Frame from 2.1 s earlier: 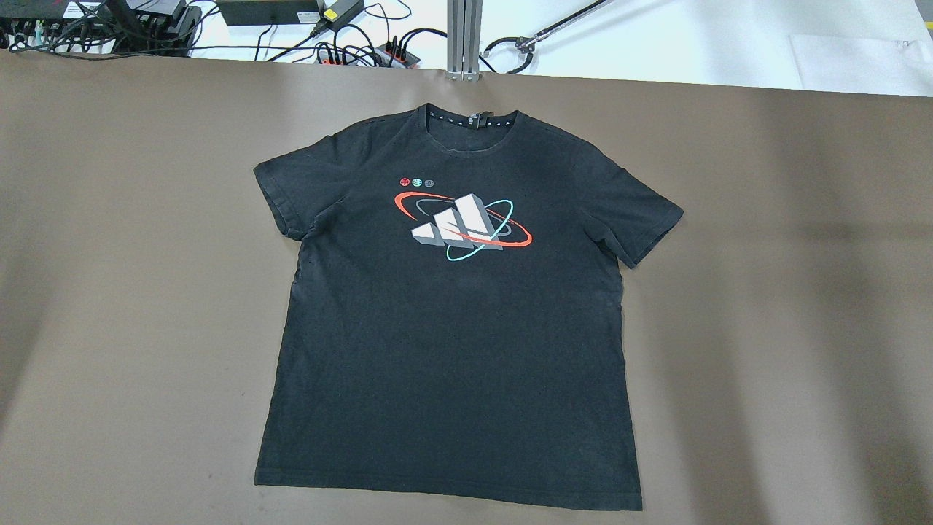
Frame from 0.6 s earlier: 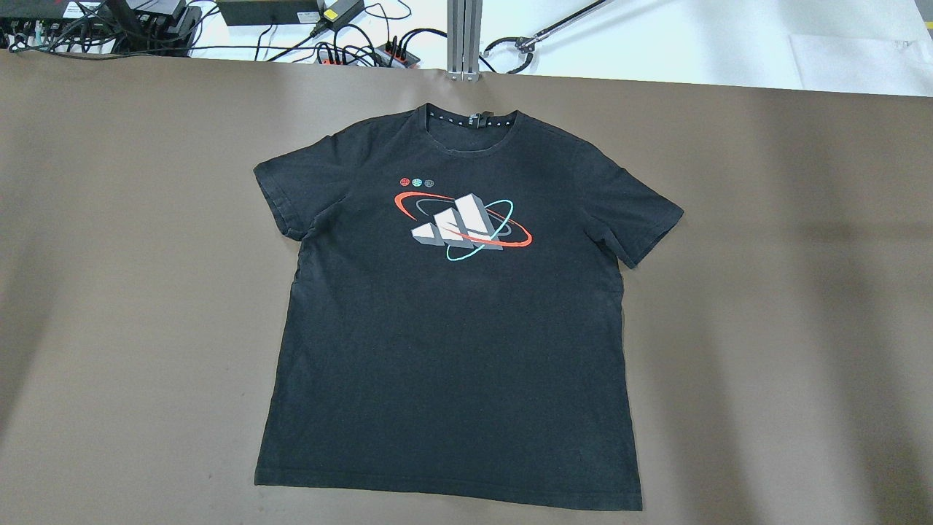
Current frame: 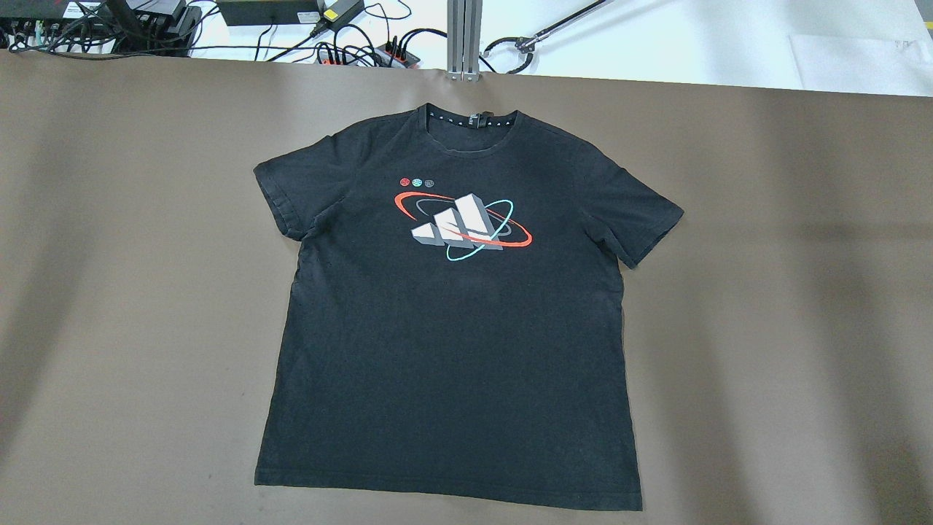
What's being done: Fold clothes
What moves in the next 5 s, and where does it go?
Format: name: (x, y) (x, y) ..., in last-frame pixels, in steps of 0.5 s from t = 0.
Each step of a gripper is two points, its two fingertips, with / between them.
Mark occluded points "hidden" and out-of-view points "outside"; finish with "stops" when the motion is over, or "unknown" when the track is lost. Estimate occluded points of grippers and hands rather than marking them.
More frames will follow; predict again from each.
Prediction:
robot's left gripper: outside outside (68, 78)/(118, 100) (163, 108)/(206, 122) (230, 145)/(270, 155) (246, 164)/(279, 173) (253, 170)/(274, 175) (263, 169)/(264, 169) (283, 140)/(284, 140) (360, 129)/(361, 129) (417, 177)/(418, 177)
robot's right gripper: outside outside (848, 181)/(910, 168) (727, 189)/(777, 185) (706, 192)/(755, 188) stops

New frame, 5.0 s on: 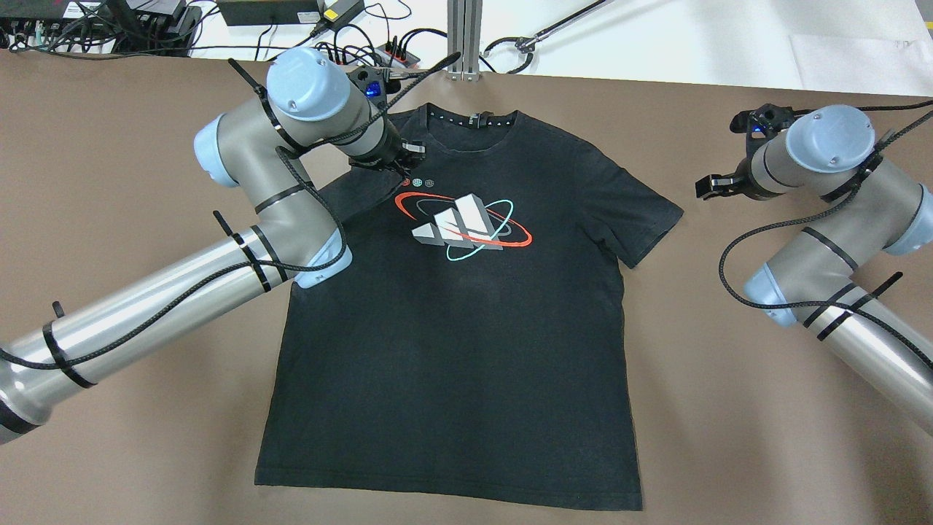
robot's left gripper: (418, 177)/(418, 177) (433, 172)/(434, 172) (423, 164)/(451, 160) (411, 163)/(458, 157) (410, 164)/(457, 159) (409, 161)/(456, 156) (387, 148)/(434, 146) (366, 145)/(412, 146) (365, 146)/(410, 146) (373, 141)/(419, 141) (359, 180)/(406, 172)
robot's right gripper: (707, 194)/(755, 190) (704, 195)/(752, 192) (693, 196)/(741, 193) (664, 204)/(708, 204) (657, 211)/(693, 210) (669, 207)/(670, 207) (625, 170)/(625, 170) (544, 166)/(545, 167) (507, 177)/(515, 179) (486, 175)/(531, 183) (514, 214)/(561, 228)

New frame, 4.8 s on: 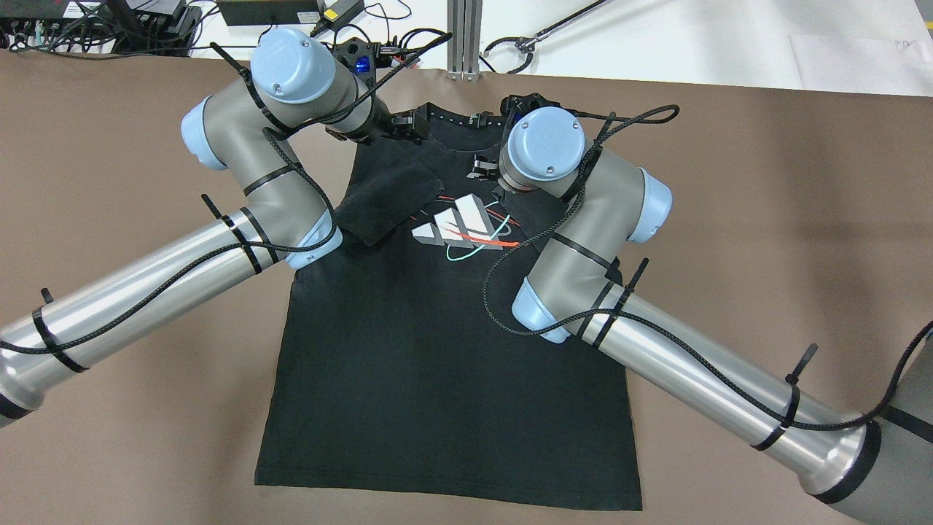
robot's left gripper: (368, 149)/(414, 146) (336, 239)/(382, 227) (301, 364)/(346, 345) (274, 447)/(320, 427) (242, 475)/(290, 457) (252, 481)/(286, 469) (271, 475)/(272, 475) (277, 475)/(278, 474) (279, 474)/(280, 474) (279, 473)/(281, 473) (282, 467)/(284, 467)
robot's right gripper: (499, 186)/(546, 195) (529, 263)/(576, 282) (554, 346)/(599, 375) (584, 415)/(626, 444) (590, 421)/(631, 450) (590, 421)/(631, 450) (591, 422)/(632, 451) (616, 452)/(659, 478) (620, 485)/(659, 506) (629, 489)/(642, 497) (627, 491)/(628, 491)

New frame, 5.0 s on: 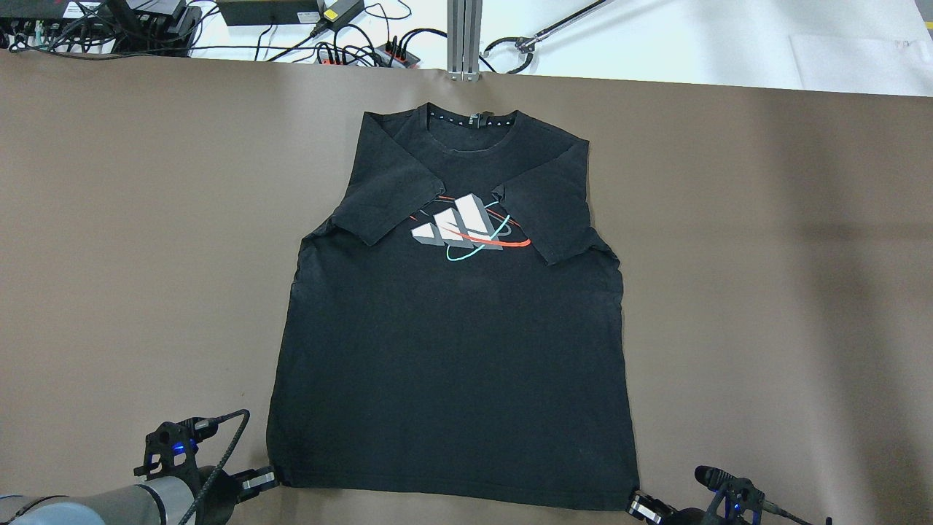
black printed T-shirt: (456, 316) (457, 314) (460, 304) (447, 390) (447, 413) (453, 405) (458, 397) (456, 377) (453, 364) stops
robot's left gripper: (282, 467)/(284, 466) (273, 394)/(275, 394) (276, 346)/(278, 346) (201, 504)/(203, 504) (230, 454)/(232, 454) (281, 313)/(283, 312) (311, 252)/(312, 251) (332, 222)/(333, 221) (324, 202)/(332, 200) (293, 196)/(339, 190) (260, 271)/(305, 273)
robot's right gripper: (627, 491)/(628, 491) (627, 443)/(628, 443) (643, 399)/(644, 399) outside outside (692, 422)/(693, 422) (669, 368)/(670, 368) (661, 341)/(663, 341) (644, 322)/(666, 327) (633, 303)/(687, 314) (629, 303)/(683, 314)

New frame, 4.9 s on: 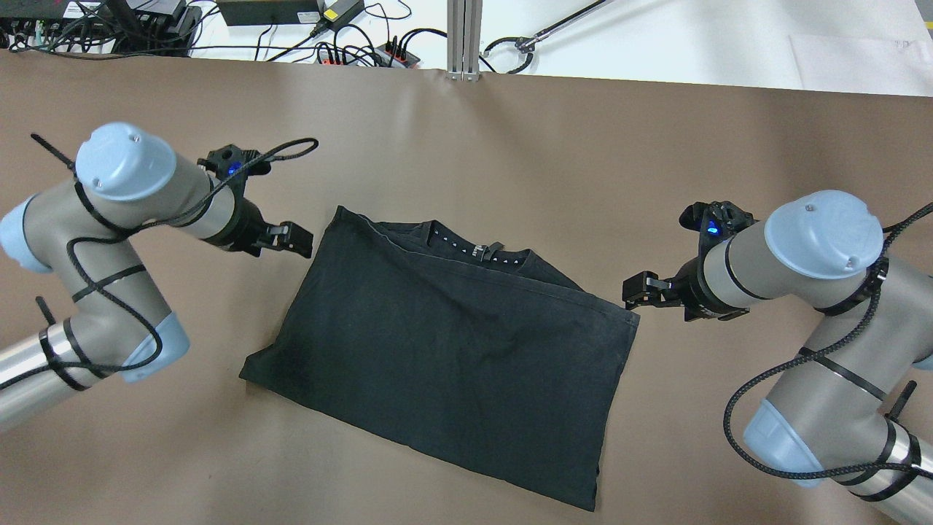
black printed T-shirt: (450, 357) (450, 357) (450, 357) (450, 357) (446, 358) (442, 354) (445, 333) (459, 300) (462, 280) (464, 264) (464, 264)
robot's left gripper: (262, 252)/(309, 253) (254, 313)/(297, 319) (245, 340)/(285, 348) (248, 349)/(286, 357) (262, 366)/(278, 371) (256, 363)/(259, 364) (279, 265)/(283, 266) (361, 160)/(364, 161) (402, 116)/(407, 117) (358, 78)/(396, 81) (337, 85)/(383, 88)
robot's right gripper: (629, 304)/(683, 315) (630, 302)/(683, 313) (630, 302)/(684, 312) (629, 303)/(683, 313) (628, 304)/(681, 314) (627, 304)/(681, 314) (626, 305)/(680, 316) (626, 306)/(679, 316) (623, 306)/(677, 316) (597, 289)/(648, 300) (570, 277)/(611, 298)

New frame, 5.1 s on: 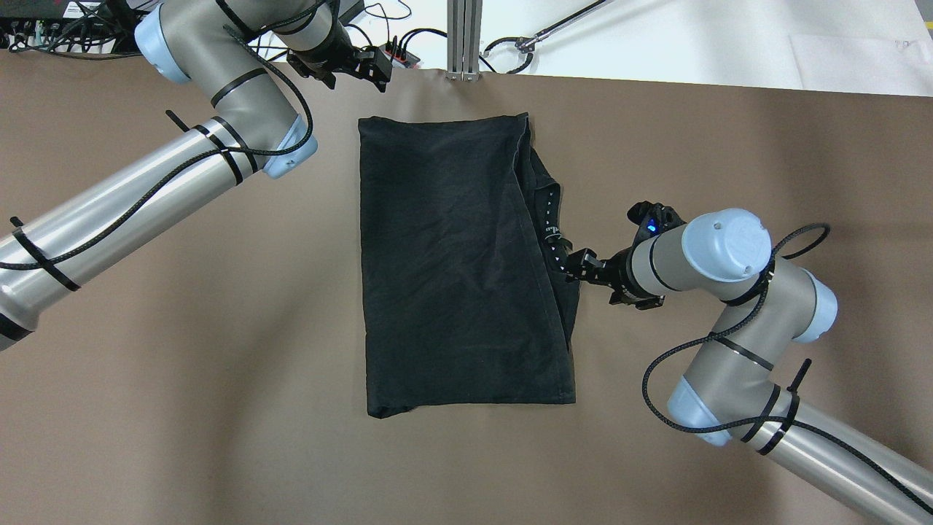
black printed T-shirt: (464, 264) (464, 264) (464, 264) (464, 264) (465, 269) (467, 279) (467, 283) stops
robot's left gripper: (336, 86)/(382, 89) (330, 92)/(376, 95) (327, 95)/(373, 98) (326, 95)/(372, 98) (326, 100)/(371, 104) (323, 132)/(369, 132) (315, 225)/(361, 216) (311, 330)/(357, 312) (332, 409)/(374, 386) (342, 437)/(382, 411) (349, 434)/(385, 409)
robot's right gripper: (563, 284)/(603, 305) (541, 311)/(580, 332) (538, 319)/(572, 338) (543, 327)/(560, 336) (553, 343)/(555, 344) (553, 370)/(554, 370) (553, 368)/(554, 369) (552, 365)/(554, 366) stops

